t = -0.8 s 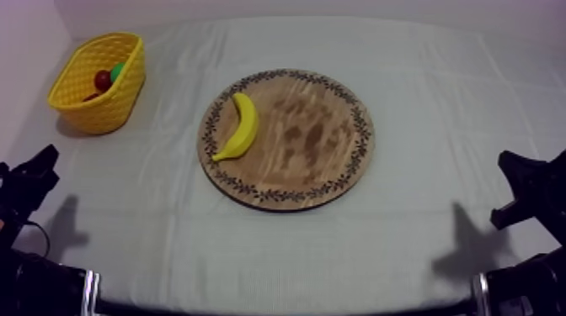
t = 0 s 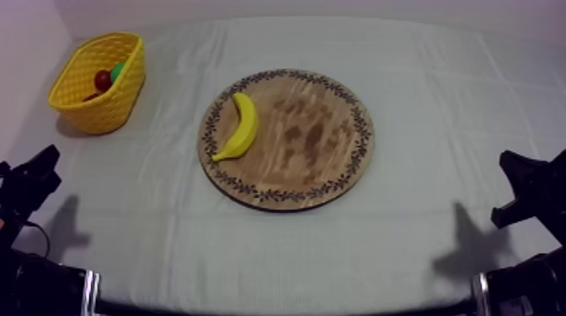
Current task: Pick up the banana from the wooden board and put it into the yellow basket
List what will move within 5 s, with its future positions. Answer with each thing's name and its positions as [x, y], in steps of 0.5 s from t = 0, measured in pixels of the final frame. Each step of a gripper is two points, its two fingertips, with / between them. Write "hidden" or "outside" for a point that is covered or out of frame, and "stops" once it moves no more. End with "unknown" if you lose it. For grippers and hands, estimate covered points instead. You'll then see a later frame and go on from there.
robot's left gripper: [55, 152]/[55, 152] [43, 115]/[43, 115] [46, 44]/[46, 44] [110, 1]/[110, 1] [205, 10]/[207, 10] [212, 30]/[244, 33] [194, 54]/[254, 54] [198, 83]/[256, 86] [213, 111]/[264, 117] [225, 124]/[258, 129] [228, 110]/[247, 111]

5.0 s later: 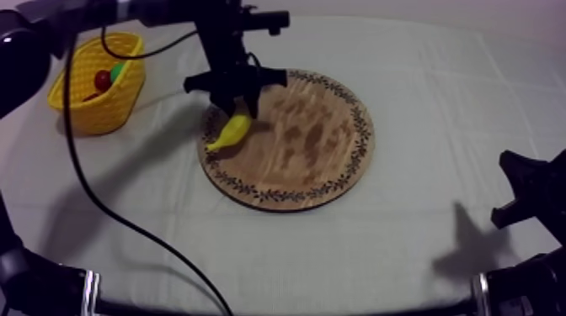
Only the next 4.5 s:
yellow banana: [237, 119] [165, 79] [93, 39] [92, 61] [91, 83] [90, 92] stops
robot's left gripper: [228, 110]/[247, 111] [160, 40]/[181, 39] [90, 25]/[108, 23] [60, 35]/[79, 33] [48, 35]/[83, 30] [34, 6]/[47, 3] [19, 61]/[19, 61] [42, 135]/[42, 135] [53, 154]/[53, 154] [54, 153]/[54, 153]

